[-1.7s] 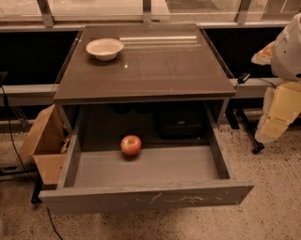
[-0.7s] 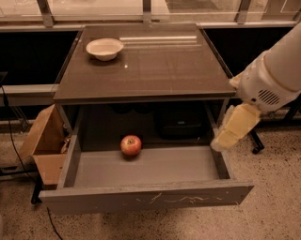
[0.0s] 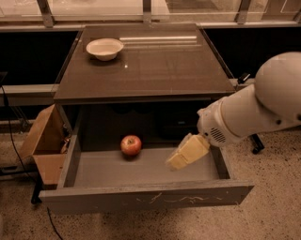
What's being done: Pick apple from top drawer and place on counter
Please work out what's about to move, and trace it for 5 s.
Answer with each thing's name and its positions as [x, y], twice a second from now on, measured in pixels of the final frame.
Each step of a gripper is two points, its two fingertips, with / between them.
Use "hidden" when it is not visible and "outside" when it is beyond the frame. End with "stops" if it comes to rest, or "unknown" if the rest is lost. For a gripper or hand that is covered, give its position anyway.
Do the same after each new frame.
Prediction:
red apple: [131, 145] [131, 145] [131, 145] [131, 145] [131, 145] [131, 145] [131, 145] [131, 145] [131, 145] [125, 148] [122, 149]
robot gripper: [169, 166]/[198, 113] [166, 161]/[198, 108] [153, 165]/[184, 116] [135, 173]/[164, 131] [123, 175]/[151, 138] [116, 173]/[145, 139] [114, 169]/[143, 139] [111, 166]/[141, 137] [108, 162]/[139, 135] [111, 156]/[132, 139] [111, 154]/[128, 140]

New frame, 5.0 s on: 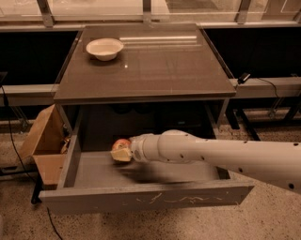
red apple: [122, 149] [130, 148] [140, 147] [149, 141] [149, 117] [148, 95] [148, 81] [147, 66] [145, 62] [143, 60] [142, 62]
robot gripper: [111, 154]/[128, 140] [120, 155]/[136, 137] [130, 154]/[146, 135] [138, 148]/[155, 129] [138, 123]/[155, 105] [136, 101]/[155, 85] [135, 85]/[154, 71] [134, 67]/[153, 56] [132, 60]/[150, 52] [131, 57]/[148, 50] [131, 58]/[147, 51]

